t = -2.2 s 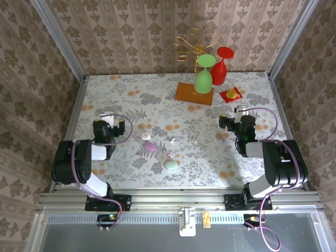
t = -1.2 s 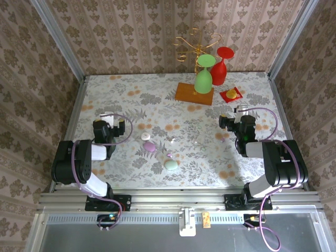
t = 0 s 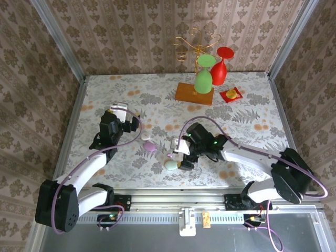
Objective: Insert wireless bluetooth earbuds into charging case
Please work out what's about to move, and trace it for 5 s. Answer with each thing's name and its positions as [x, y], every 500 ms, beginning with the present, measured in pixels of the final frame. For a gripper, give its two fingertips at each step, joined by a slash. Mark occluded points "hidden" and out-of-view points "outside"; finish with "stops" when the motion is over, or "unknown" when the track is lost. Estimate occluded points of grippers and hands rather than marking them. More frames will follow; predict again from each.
mint green charging case: [171, 165] [171, 165] [171, 165] [176, 153] [181, 136] [179, 133] stops
left gripper: [109, 110]/[138, 114] [110, 111]/[138, 115] [110, 112]/[139, 116] [129, 113]/[151, 122] [158, 117]/[169, 135] [174, 124]/[178, 146] [176, 127]/[179, 146] [176, 130]/[179, 143] stops
right gripper: [178, 165]/[177, 150] [176, 167]/[175, 154] [173, 168]/[173, 158] [177, 157]/[176, 148] [182, 141]/[181, 131] [180, 139]/[180, 128] stops

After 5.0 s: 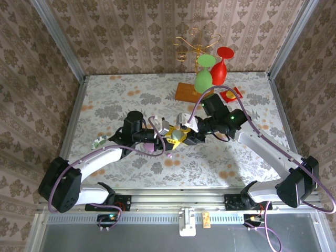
mint green charging case: [177, 135] [178, 135] [179, 135] [179, 134] [179, 135] [178, 135] [178, 132] [176, 126] [169, 121] [166, 119] [164, 121]
left gripper: [177, 131]/[180, 142] [178, 131]/[180, 142] [178, 131]/[180, 141] [178, 131]/[181, 141] [178, 131]/[180, 142] [178, 132]/[180, 142] [177, 129]/[179, 139] [174, 123]/[178, 134] [167, 119]/[172, 129] [163, 117]/[169, 127] [161, 119]/[167, 128]
right gripper: [179, 141]/[178, 130] [180, 142]/[178, 128] [181, 141]/[181, 124] [181, 140]/[183, 120] [181, 135]/[185, 115] [181, 131]/[186, 112] [181, 129]/[187, 111] [182, 127]/[188, 111] [192, 123]/[202, 115] [196, 139]/[201, 132] [200, 150]/[207, 144]

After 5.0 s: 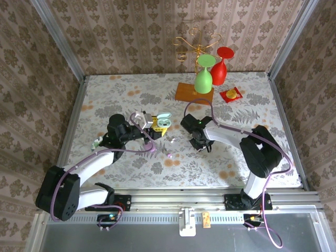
right gripper: [200, 150]/[207, 144] [201, 152]/[208, 146] [201, 153]/[208, 146] [201, 153]/[208, 147] [201, 154]/[209, 147] [193, 152]/[200, 147] [194, 151]/[200, 148] [196, 151]/[201, 148] [198, 150]/[203, 147] [202, 146]/[206, 144] [204, 137]/[208, 136]

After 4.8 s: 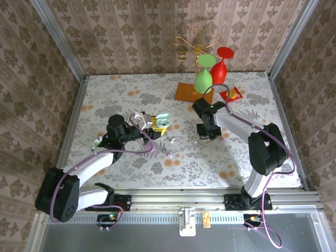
right gripper: [203, 138]/[206, 137] [207, 135]/[210, 133] [208, 135]/[211, 133] [208, 136]/[212, 135] [209, 138]/[212, 136] [207, 138]/[210, 136] [201, 135]/[204, 134] [186, 129]/[189, 129] [172, 123]/[175, 123] [169, 123]/[172, 122] [169, 122]/[172, 121]

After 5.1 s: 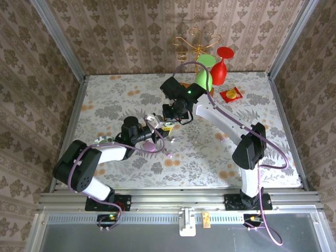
mint green charging case: [169, 122] [169, 121] [169, 121] [167, 119] [165, 117] stops
right gripper: [169, 122]/[172, 121] [168, 122]/[172, 121] [168, 122]/[172, 121] [179, 121]/[182, 119] [190, 120]/[191, 117] [199, 118]/[200, 115] [195, 119]/[197, 116] [192, 122]/[195, 120] [190, 128]/[192, 125] [188, 129]/[190, 126] [186, 123]/[189, 119]

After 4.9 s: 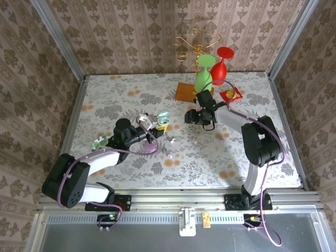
right gripper: [186, 121]/[188, 118] [189, 128]/[192, 125] [189, 128]/[192, 125] [189, 129]/[192, 126] [188, 133]/[192, 130] [189, 133]/[195, 131] [190, 133]/[196, 131] [190, 134]/[194, 132] [188, 134]/[191, 132] [181, 129]/[183, 126] [174, 124]/[174, 121]

